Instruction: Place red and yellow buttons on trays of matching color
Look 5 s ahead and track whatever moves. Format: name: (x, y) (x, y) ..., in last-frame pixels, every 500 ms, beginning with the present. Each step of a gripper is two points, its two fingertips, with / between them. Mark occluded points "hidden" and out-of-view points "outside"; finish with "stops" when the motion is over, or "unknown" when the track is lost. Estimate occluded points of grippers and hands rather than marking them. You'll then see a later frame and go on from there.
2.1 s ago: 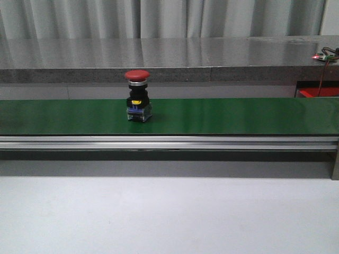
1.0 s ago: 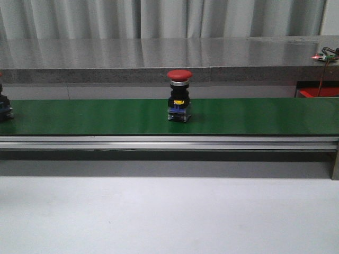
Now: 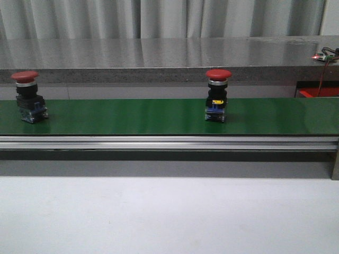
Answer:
red push button with yellow tab: (217, 95) (237, 95) (257, 95) (275, 95) (293, 94) (306, 92) hidden hidden hidden hidden hidden
red push button: (29, 97) (48, 97) (67, 97) (85, 97) (104, 97) (123, 96) (143, 96) (163, 96) (182, 96) (199, 96) (218, 96)
robot's right gripper: outside (304, 30)/outside (272, 36)/(311, 37) (253, 58)/(290, 60) (269, 84)/(297, 83) (291, 72)/(311, 72) outside outside outside outside outside

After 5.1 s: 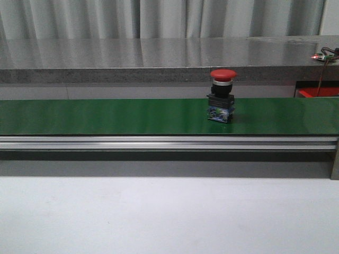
red push button: (222, 96) (243, 96) (264, 96) (286, 95) hidden hidden hidden (338, 88) hidden hidden hidden
robot's right gripper: outside (325, 19)/outside (280, 40)/(311, 45) (265, 64)/(294, 66) (286, 78)/(305, 79) (327, 34)/outside outside (329, 68)/outside (329, 87)/outside (329, 70)/outside outside

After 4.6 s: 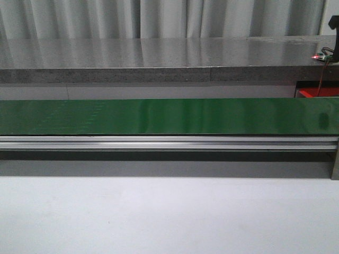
robot's right gripper: (333, 58)/outside outside outside outside outside outside stops

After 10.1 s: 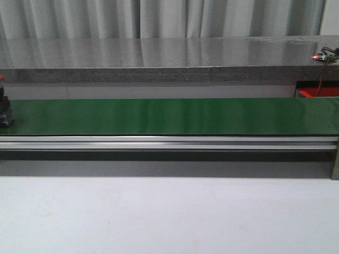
red push button: (0, 102) (15, 102) (36, 101) (55, 101) (74, 101) (93, 101) (114, 101) (134, 101) (154, 101) (173, 101) (193, 101)
yellow push button: hidden hidden hidden hidden hidden hidden hidden hidden (3, 98) (15, 97) (33, 97)

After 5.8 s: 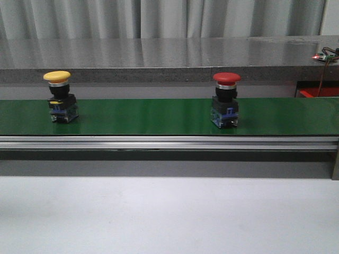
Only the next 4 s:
red push button: (226, 101) (246, 100) (267, 100) hidden hidden hidden hidden hidden hidden
yellow push button: (61, 97) (79, 97) (98, 96) (117, 96) (137, 96) (155, 96) (176, 96) (195, 96) (215, 96)
robot's right gripper: outside (260, 28)/(293, 34) (248, 70)/(278, 71) (260, 88)/(277, 88) outside outside outside outside outside

